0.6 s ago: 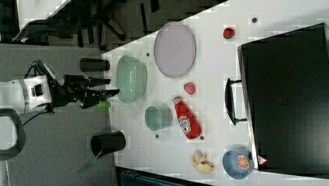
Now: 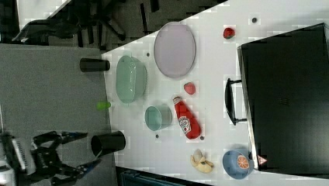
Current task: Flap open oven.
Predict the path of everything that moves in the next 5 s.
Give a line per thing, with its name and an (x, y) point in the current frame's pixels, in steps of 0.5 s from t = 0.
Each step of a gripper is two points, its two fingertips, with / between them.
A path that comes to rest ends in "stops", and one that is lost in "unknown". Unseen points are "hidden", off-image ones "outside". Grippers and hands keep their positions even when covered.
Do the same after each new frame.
oven door with black handle: (239, 101) (239, 101) (239, 101) (239, 101) (239, 101) (239, 101) (239, 101) (239, 101) (235, 101) (232, 100) (232, 100)
black robot gripper: (87, 134)/(101, 160) (112, 135)/(121, 152) (136, 135)/(141, 144) (168, 130)/(172, 134) (201, 116)/(205, 118) (224, 104)/(227, 104) (233, 102)/(237, 102) (241, 102)/(245, 101) (231, 102)/(234, 102) (220, 101)/(223, 102) (219, 101)/(222, 103)

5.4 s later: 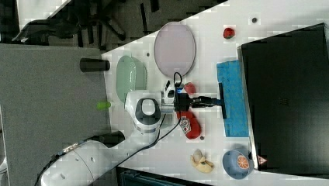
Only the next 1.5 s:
black robot gripper: (221, 102)/(224, 103) (183, 104)/(186, 106) (145, 106)/(149, 110) (108, 108)/(111, 113)

